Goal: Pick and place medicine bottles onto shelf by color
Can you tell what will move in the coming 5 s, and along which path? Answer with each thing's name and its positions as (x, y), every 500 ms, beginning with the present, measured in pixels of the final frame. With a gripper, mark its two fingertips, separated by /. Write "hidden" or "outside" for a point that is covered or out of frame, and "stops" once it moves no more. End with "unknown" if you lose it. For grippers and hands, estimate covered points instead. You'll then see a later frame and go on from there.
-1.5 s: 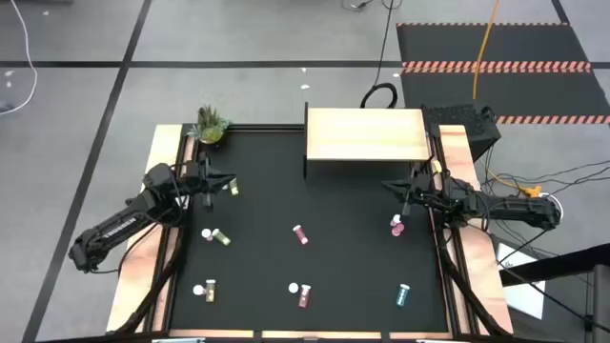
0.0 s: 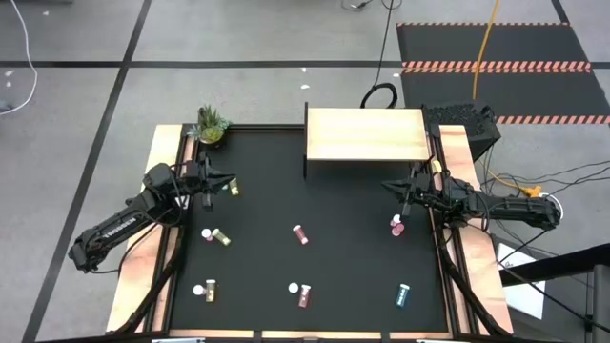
robot's left gripper: (237, 176)/(237, 178) (237, 176)/(237, 178) (237, 176)/(237, 178) (237, 176)/(237, 178) (237, 176)/(237, 178) (236, 173)/(236, 175) (229, 164)/(229, 165) (230, 164)/(230, 165) (235, 144)/(239, 147) (220, 173)/(229, 176) (214, 178)/(223, 181)
robot's right gripper: (380, 187)/(380, 187) (380, 187)/(380, 187) (380, 187)/(380, 187) (381, 185)/(381, 185) (385, 176)/(385, 176) (385, 176)/(385, 176) (395, 162)/(394, 162) (399, 150)/(398, 149) (390, 146)/(389, 144) (379, 150)/(380, 146) (375, 149)/(377, 145)

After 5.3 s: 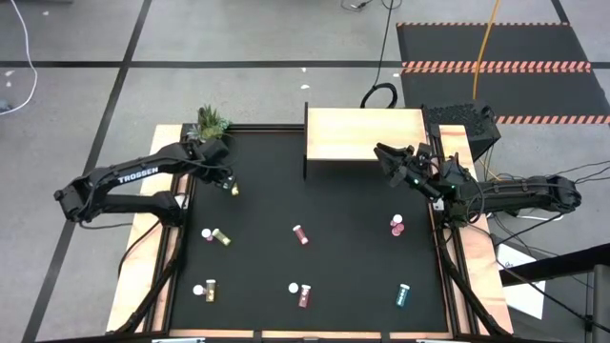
green medicine bottle with white cap: (223, 183) (223, 183) (223, 183) (223, 183) (223, 183) hidden hidden hidden hidden (317, 128) (317, 129)
robot's left gripper: (216, 179)/(225, 182) (218, 178)/(226, 182) (214, 175)/(227, 182) (216, 177)/(225, 183) (217, 179)/(224, 183) (221, 177)/(227, 181) (250, 132)/(255, 136) (294, 94)/(299, 99) (314, 106)/(319, 111) (313, 115)/(316, 121) (312, 123)/(315, 131)
robot's right gripper: (375, 148)/(377, 145) (375, 148)/(377, 145) (375, 148)/(377, 145) (375, 148)/(377, 145) (375, 148)/(377, 145) (376, 148)/(378, 144) (376, 149)/(378, 145) (369, 158)/(372, 154) (369, 157)/(372, 153) (346, 136)/(352, 125) (335, 136)/(342, 123)

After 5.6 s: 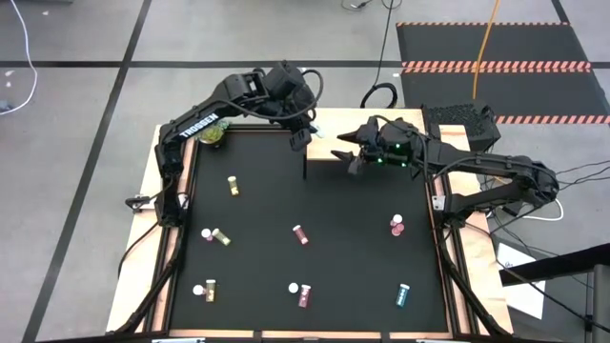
green medicine bottle with white cap: (317, 131) hidden hidden hidden hidden hidden hidden (318, 113) stops
robot's left gripper: (314, 125)/(316, 132) (321, 120)/(324, 127) (319, 115)/(323, 121) (315, 103)/(319, 109) (314, 108)/(318, 114) (315, 108)/(318, 114) (314, 107)/(319, 115) (315, 101)/(320, 110) (280, 85)/(285, 95) (243, 114)/(251, 122) (249, 163)/(257, 169)
robot's right gripper: (332, 151)/(338, 138) (334, 143)/(341, 131) (339, 147)/(347, 136) (340, 149)/(349, 138) (341, 146)/(350, 136) (341, 146)/(350, 137) (341, 146)/(350, 137) (340, 145)/(349, 137) (329, 144)/(332, 132) (321, 159)/(323, 150) (340, 181)/(345, 174)

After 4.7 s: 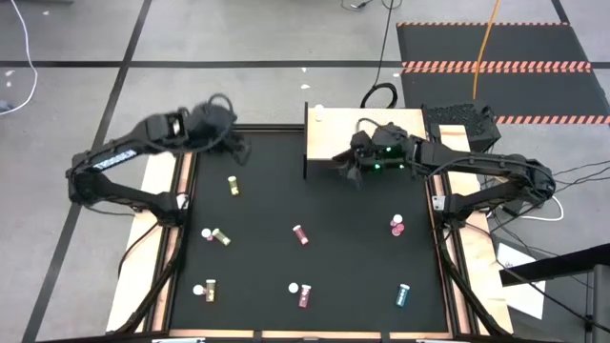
robot's left gripper: (243, 139)/(252, 145) (250, 175)/(257, 182) (280, 200)/(282, 210) (284, 205)/(285, 216) (268, 221)/(270, 230) (238, 226)/(243, 234) (235, 237)/(242, 242) (225, 195)/(235, 196) (228, 181)/(240, 180) (224, 184)/(236, 184) (233, 183)/(239, 183)
robot's right gripper: (330, 169)/(334, 160) (347, 189)/(353, 183) (369, 235)/(376, 231) (381, 221)/(386, 216) (338, 226)/(342, 223) (339, 225)/(343, 221) (336, 210)/(340, 206) (332, 199)/(335, 194) stops

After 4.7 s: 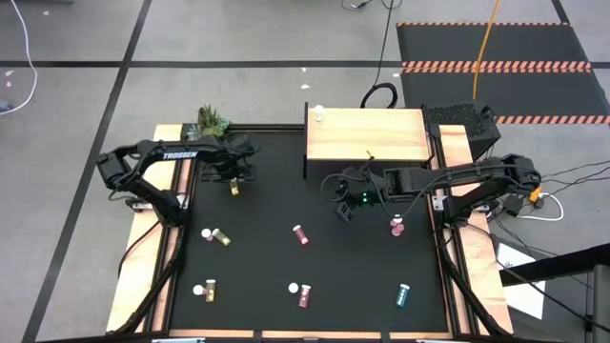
yellow medicine bottle with white cap: (234, 186) (236, 185) (243, 186) (265, 173) (299, 146) (322, 123) (330, 107) (344, 100) (358, 95) (358, 96) (356, 100)
robot's left gripper: (228, 183)/(238, 183) (233, 183)/(240, 183) (240, 185)/(245, 185) (269, 172)/(272, 175) (301, 140)/(303, 146) (330, 113)/(333, 120) (330, 95)/(333, 103) (346, 94)/(349, 101) (362, 88)/(364, 95) (356, 91)/(358, 97) (350, 93)/(351, 98)
robot's right gripper: (332, 198)/(335, 193) (332, 198)/(335, 193) (332, 196)/(336, 192) (337, 179)/(339, 173) (337, 147)/(338, 132) (338, 119)/(341, 102) (330, 97)/(336, 80) (345, 92)/(355, 77) (352, 93)/(363, 79) (356, 91)/(368, 78) (357, 99)/(369, 85)

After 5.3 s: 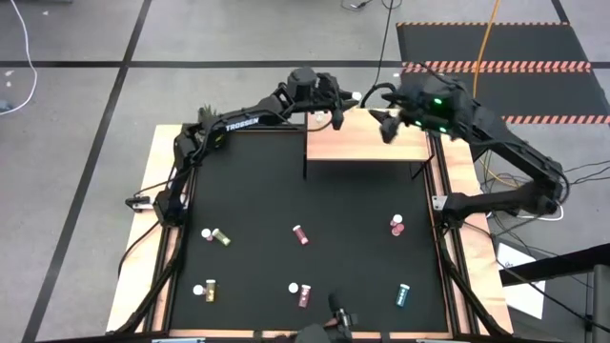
yellow medicine bottle with white cap: (355, 102) (354, 104) (354, 105) (355, 110) (363, 122) (363, 120) (362, 120) (362, 119) (356, 115) (345, 112) (347, 111)
robot's left gripper: (356, 97)/(358, 103) (362, 107)/(368, 111) (348, 97)/(354, 100) (362, 103)/(368, 108) (366, 115)/(371, 122) (367, 113)/(371, 120) (366, 112)/(370, 119) (366, 111)/(371, 119) (341, 118)/(352, 138) (290, 99)/(306, 113) (290, 101)/(305, 115)
robot's right gripper: (371, 111)/(382, 98) (395, 138)/(401, 121) (395, 144)/(399, 126) (383, 138)/(388, 120) (370, 122)/(375, 105) (363, 120)/(369, 106) (361, 120)/(364, 111) (362, 119)/(364, 112) (349, 115)/(352, 109) (336, 116)/(338, 110) (341, 110)/(344, 104)

